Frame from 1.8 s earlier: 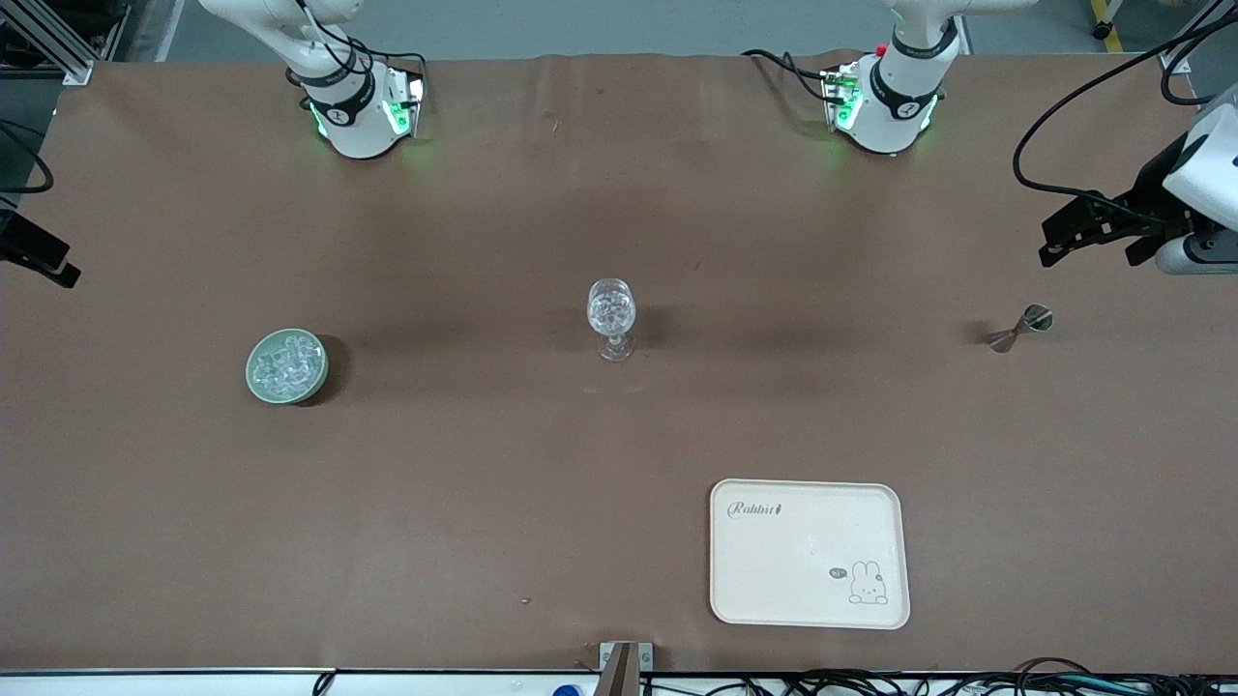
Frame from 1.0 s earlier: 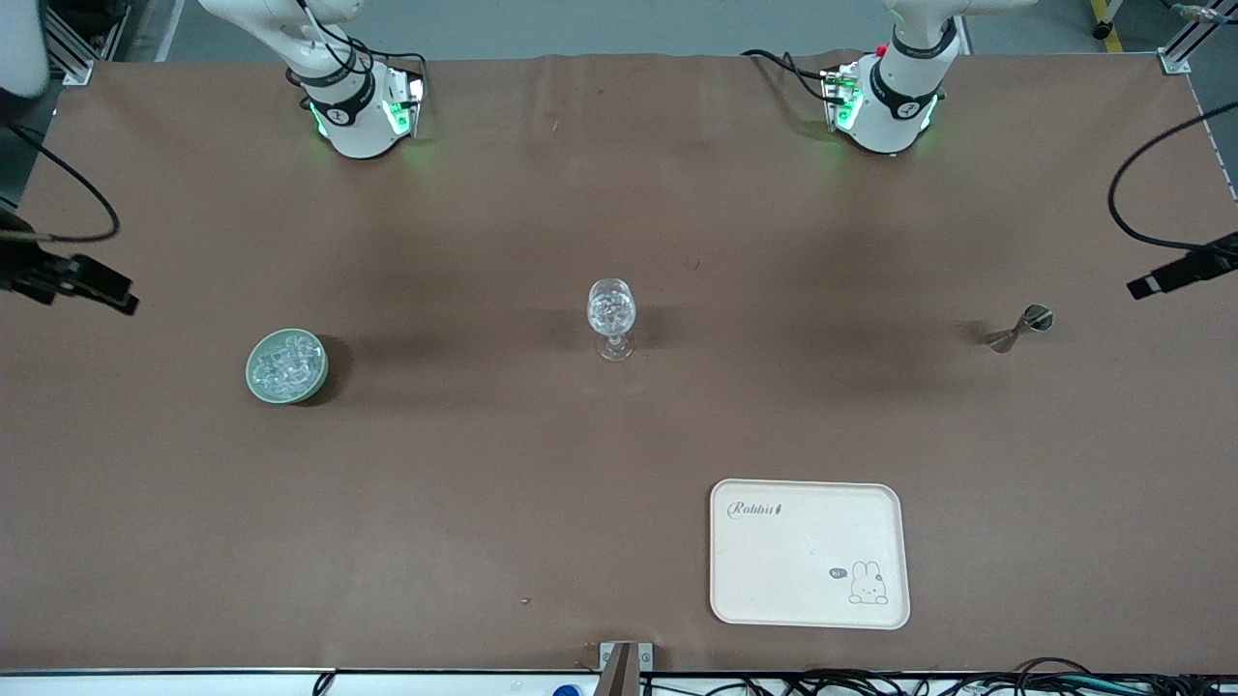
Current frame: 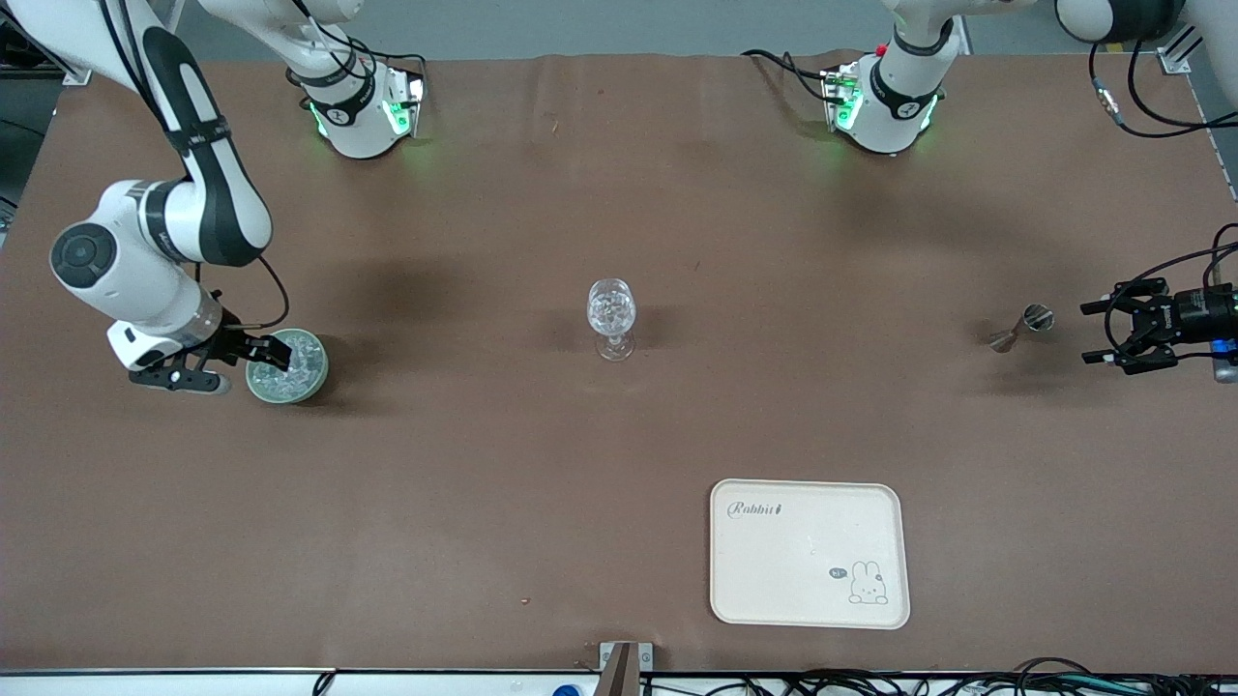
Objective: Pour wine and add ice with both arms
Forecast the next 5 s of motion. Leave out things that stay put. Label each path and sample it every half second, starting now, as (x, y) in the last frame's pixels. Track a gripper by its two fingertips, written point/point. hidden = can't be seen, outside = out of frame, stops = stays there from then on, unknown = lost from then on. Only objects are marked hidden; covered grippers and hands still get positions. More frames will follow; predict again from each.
steel jigger: (1021, 329) (1021, 329) (1021, 329) (1021, 329) (1020, 327) (1010, 319) (973, 322) (926, 323) (837, 310) (748, 297) (670, 288)
clear ice cube: (294, 360) (294, 360) (294, 360) (294, 360) (294, 360) (294, 360) (239, 364) (183, 362) (140, 332) (98, 302) (62, 276)
robot's left gripper: (1084, 357)/(1082, 312) (1055, 362)/(1050, 316) (1029, 358)/(1022, 313) (1023, 349)/(1015, 311) (1015, 337)/(1012, 326) (1008, 326)/(1005, 315) (990, 327)/(988, 316) (917, 330)/(917, 318) (815, 318)/(816, 305) (718, 310)/(720, 298) (675, 302)/(677, 291)
robot's right gripper: (235, 360)/(282, 365) (257, 367)/(290, 370) (266, 361)/(296, 364) (269, 361)/(295, 364) (274, 361)/(294, 364) (276, 362)/(292, 364) (251, 365)/(268, 368) (152, 351)/(172, 355) (39, 293)/(62, 298) (46, 265)/(70, 269) (57, 265)/(81, 269)

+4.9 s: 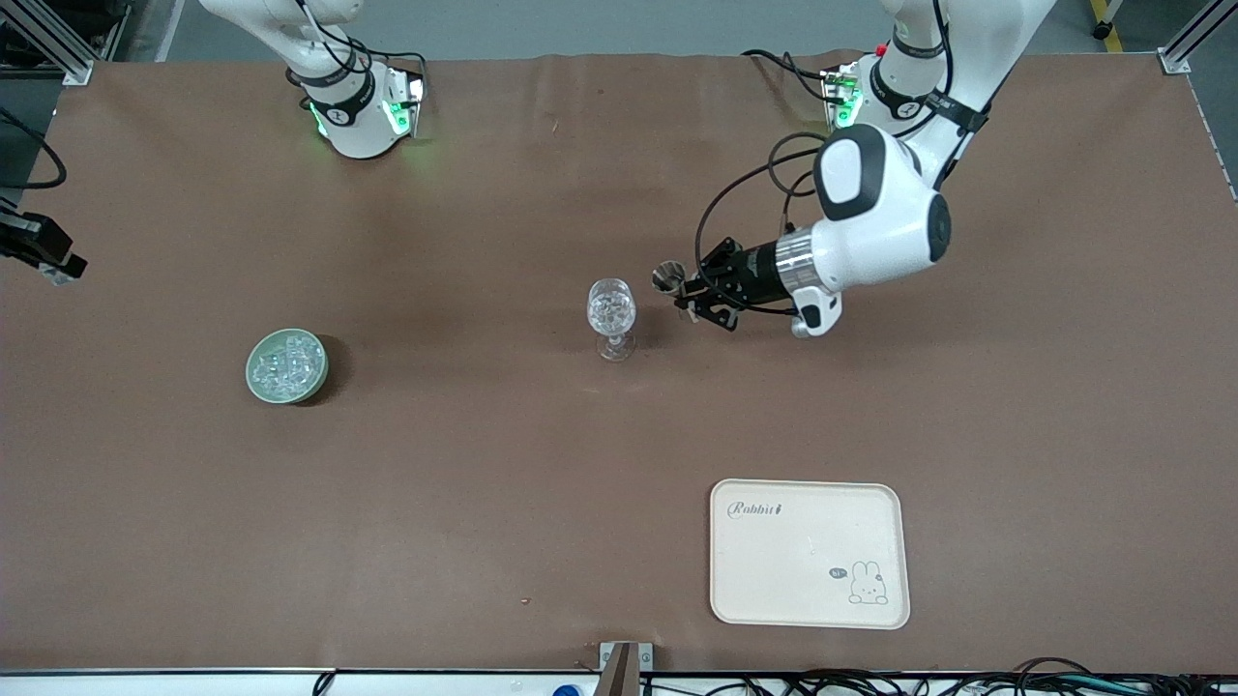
steel jigger: (673, 286) (652, 298) (648, 301) (654, 303) (660, 305) (664, 307) (666, 310) (670, 315) (787, 391) (852, 483) (861, 521)
clear ice cube: (62, 276) (63, 276) (42, 275) (41, 275) (42, 275) (69, 271) (122, 264) (179, 257) (372, 261) (526, 270) (586, 282)
robot's left gripper: (679, 304)/(680, 292) (666, 318)/(667, 306) (646, 310)/(649, 299) (658, 312)/(661, 301) (658, 308)/(661, 297) (669, 313)/(672, 302) (657, 310)/(659, 299) (689, 334)/(690, 322) (793, 408)/(790, 394) (850, 495)/(844, 482) (869, 547)/(861, 535)
robot's right gripper: (57, 265)/(81, 269) (60, 266)/(84, 269) (42, 264)/(67, 268) (41, 264)/(66, 268) (41, 264)/(67, 268) (41, 264)/(67, 268) (48, 259)/(73, 263) (170, 246)/(193, 252) (373, 247)/(393, 256) (525, 258)/(543, 268) (588, 270)/(604, 280)

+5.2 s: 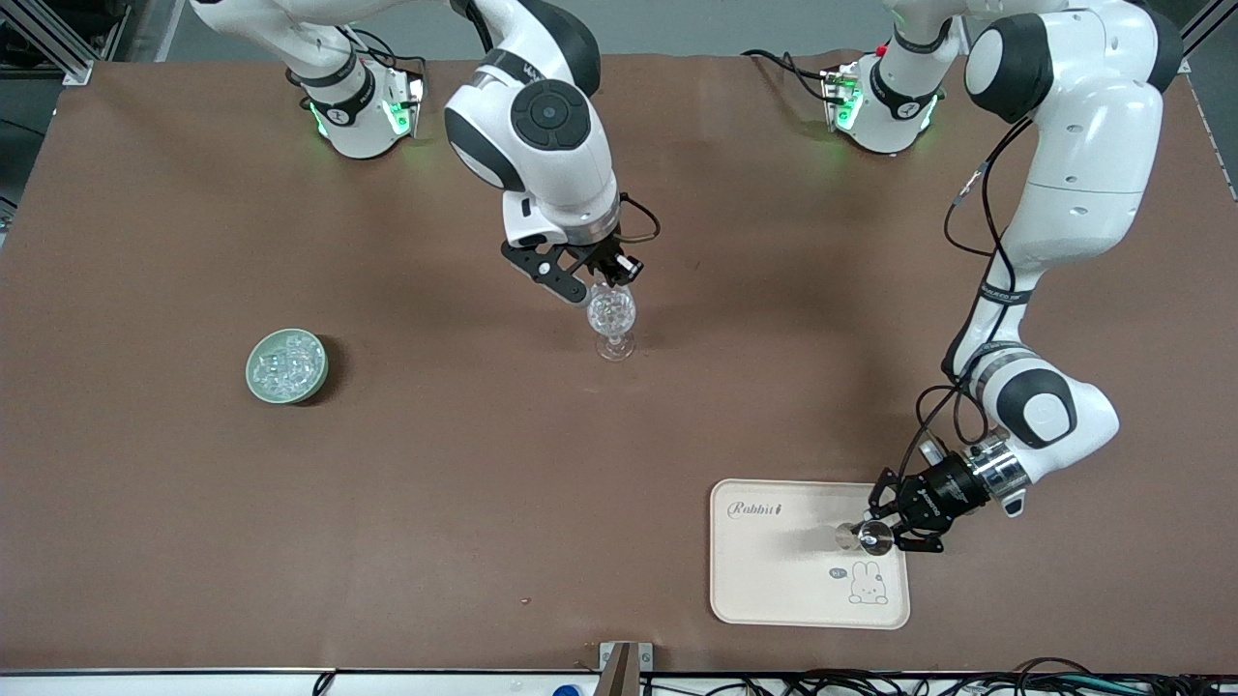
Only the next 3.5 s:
robot's left gripper: (863, 546)/(856, 534) (868, 547)/(858, 534) (919, 559)/(888, 507) (947, 504)/(934, 445) (1014, 507)/(1010, 446) (1093, 501)/(1093, 443) (1030, 413)/(1085, 387) (1030, 294)/(1103, 287)
robot's right gripper: (596, 269)/(612, 280) (605, 271)/(620, 281) (610, 271)/(626, 281) (605, 268)/(631, 284) (583, 270)/(631, 301) (411, 274)/(467, 310) (160, 288)/(228, 320) (1, 273)/(82, 293)

